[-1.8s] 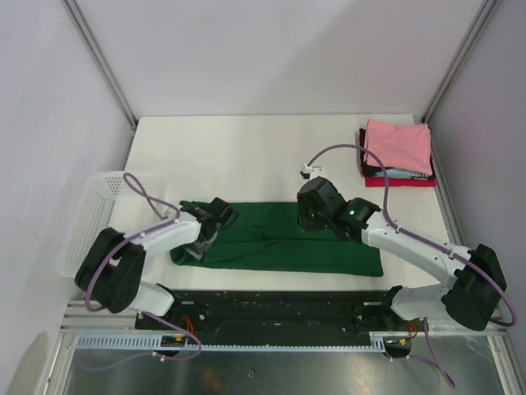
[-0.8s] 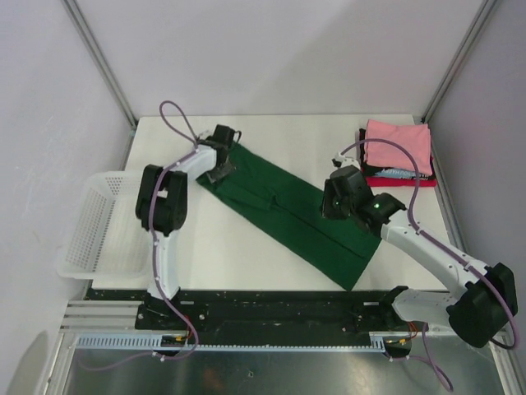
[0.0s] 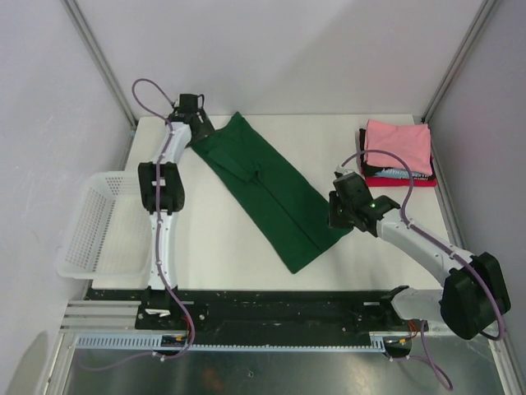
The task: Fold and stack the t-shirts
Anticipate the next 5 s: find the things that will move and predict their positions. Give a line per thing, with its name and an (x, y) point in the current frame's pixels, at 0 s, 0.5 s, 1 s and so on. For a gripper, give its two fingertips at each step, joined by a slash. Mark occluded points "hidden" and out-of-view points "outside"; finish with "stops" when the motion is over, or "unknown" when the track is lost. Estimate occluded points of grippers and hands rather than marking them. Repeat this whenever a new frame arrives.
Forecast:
dark green t-shirt: (270, 192) (270, 192) (270, 192) (270, 192) (268, 193) (266, 194) (266, 194) (266, 194) (258, 199) (251, 203) (251, 204)
robot's left gripper: (191, 144)/(209, 135) (202, 155)/(219, 146) (259, 256)/(275, 250) (274, 265)/(289, 259) (266, 268)/(281, 263) (239, 276)/(254, 271) (277, 277)/(289, 271) (291, 276)/(292, 276) (253, 278)/(253, 278) (228, 290)/(228, 290) (226, 292)/(229, 291)
robot's right gripper: (328, 222)/(333, 222) (334, 221)/(338, 221) (347, 217)/(352, 219) (348, 223)/(352, 225) (338, 242)/(339, 243) (316, 281)/(318, 282) (334, 240)/(336, 240) (337, 241)/(339, 242) (329, 249)/(331, 249) (313, 274)/(321, 274) (303, 270)/(311, 270)

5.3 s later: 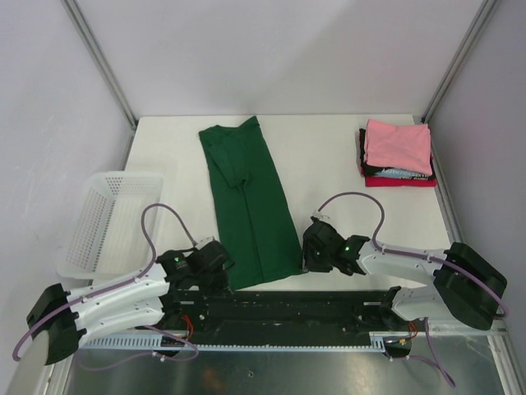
robot's left gripper: (224, 294)/(232, 291) (223, 290)/(232, 286) (225, 291)/(233, 287) (226, 290)/(233, 287) (226, 290)/(234, 286) (226, 290)/(234, 286) (225, 291)/(233, 286) (229, 289)/(236, 286) (234, 289)/(237, 288) (237, 289)/(237, 289) (239, 288)/(239, 288)
robot's right gripper: (300, 267)/(308, 267) (310, 267)/(310, 267) (299, 266)/(308, 266) (259, 278)/(267, 276) (258, 282)/(262, 280) (264, 283)/(264, 283) (267, 284)/(267, 284) (267, 284)/(267, 284) (267, 283)/(268, 283) (266, 267)/(278, 265) (311, 255)/(323, 256)

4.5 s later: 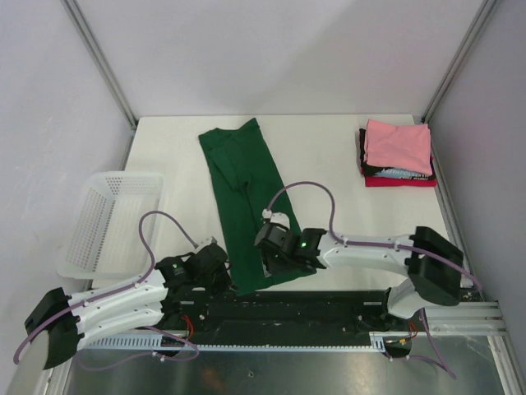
dark green t-shirt: (254, 207) (254, 207) (254, 207) (254, 207) (254, 207) (255, 211) (252, 197) (250, 186) (250, 181) (250, 180) (250, 176)
robot's left gripper: (237, 289)/(237, 289) (238, 288)/(238, 288) (239, 288)/(239, 288) (239, 288)/(239, 288) (240, 288)/(240, 288) (242, 282)/(242, 282) (234, 249)/(234, 249) (224, 209)/(224, 209) (223, 194)/(223, 194) (222, 187)/(222, 187) (220, 183)/(220, 183)
robot's right gripper: (265, 271)/(276, 268) (310, 255)/(322, 256) (309, 261)/(318, 262) (309, 267)/(317, 268) (309, 271)/(309, 271) (306, 273)/(306, 273) (288, 220)/(288, 220) (280, 188)/(280, 188) (278, 179)/(278, 179) (280, 173)/(280, 173) (279, 164)/(281, 165)

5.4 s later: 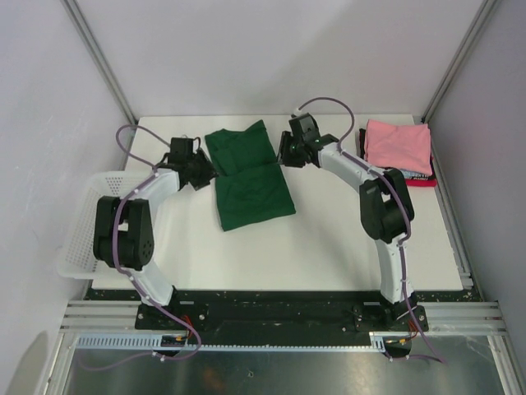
robot's left gripper: (211, 182)/(220, 175) (225, 182)/(226, 181) (222, 177)/(226, 175) (217, 183)/(222, 180) (216, 181)/(218, 180) (215, 179)/(216, 179) (211, 169)/(216, 166) (235, 210)/(235, 210) (234, 220)/(234, 220) (229, 216)/(230, 215) (229, 226)/(229, 226)
robot's right gripper: (276, 163)/(284, 165) (251, 173)/(257, 173) (251, 173)/(257, 173) (252, 173)/(258, 173) (252, 173)/(258, 173) (258, 172)/(266, 172) (285, 173)/(294, 175) (284, 202)/(288, 202) (289, 213)/(292, 213) (289, 213)/(292, 213) (289, 212)/(297, 213)

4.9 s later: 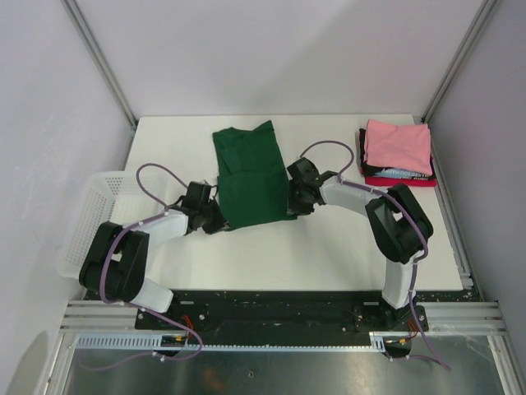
dark green t-shirt: (253, 176) (253, 176) (253, 177) (256, 183) (268, 203) (269, 203) (269, 203) (275, 209) (281, 225) (282, 207) (283, 187)
robot's left gripper: (229, 226)/(229, 226) (228, 226)/(228, 226) (224, 227)/(224, 226) (219, 224)/(225, 220) (226, 252)/(234, 248) (227, 256)/(234, 253) (230, 256)/(235, 254) (235, 255)/(235, 255) (240, 271)/(240, 271) (241, 201)/(241, 201) (251, 167)/(251, 167)
robot's right gripper: (289, 213)/(295, 213) (296, 211)/(306, 212) (291, 215)/(298, 216) (297, 225)/(297, 225) (306, 251)/(306, 251) (307, 253)/(307, 253) (307, 253)/(307, 253) (313, 258)/(313, 258) (323, 274)/(323, 274) (324, 199)/(324, 199) (309, 165)/(309, 165)

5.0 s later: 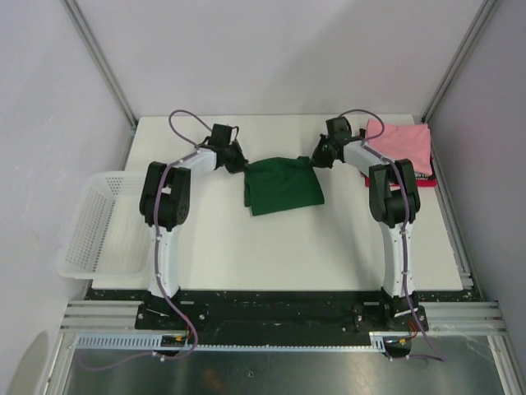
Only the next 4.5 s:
dark green t-shirt: (283, 185) (279, 215) (278, 225) (276, 223) stops
robot's left gripper: (251, 168)/(251, 168) (246, 190)/(246, 190) (239, 201)/(239, 201) (230, 191)/(235, 188) (247, 223)/(247, 223) (246, 226)/(246, 226) (248, 194)/(248, 194) (239, 196)/(239, 196) (222, 224)/(235, 217) (234, 249)/(248, 245)
robot's right gripper: (309, 165)/(309, 165) (314, 194)/(314, 194) (313, 193)/(314, 194) (306, 182)/(310, 184) (292, 193)/(295, 193) (294, 181)/(298, 183) (293, 175)/(297, 177) (300, 191)/(304, 193) (305, 181)/(310, 183) (313, 173)/(319, 175)

